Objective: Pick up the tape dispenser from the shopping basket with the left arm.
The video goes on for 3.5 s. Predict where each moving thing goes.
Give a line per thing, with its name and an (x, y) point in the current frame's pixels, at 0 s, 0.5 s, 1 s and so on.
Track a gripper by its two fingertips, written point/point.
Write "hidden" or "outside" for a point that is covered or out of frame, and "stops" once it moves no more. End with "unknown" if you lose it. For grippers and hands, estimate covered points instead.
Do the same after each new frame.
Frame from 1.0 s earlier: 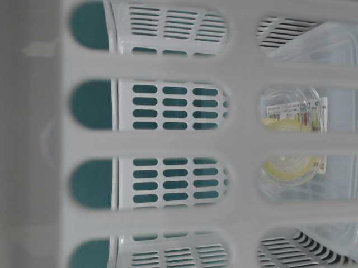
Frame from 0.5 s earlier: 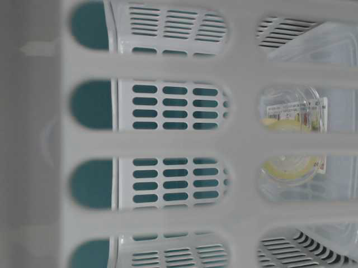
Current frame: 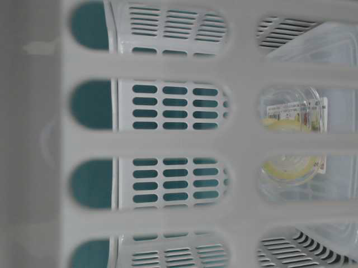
clear tape dispenser with yellow tape: (290, 136) (290, 136) (290, 136) (211, 134) (114, 131) (55, 130) (56, 130) (58, 128)
robot gripper: outside (179, 163)/(187, 172) (276, 148)/(286, 162) outside outside outside outside outside

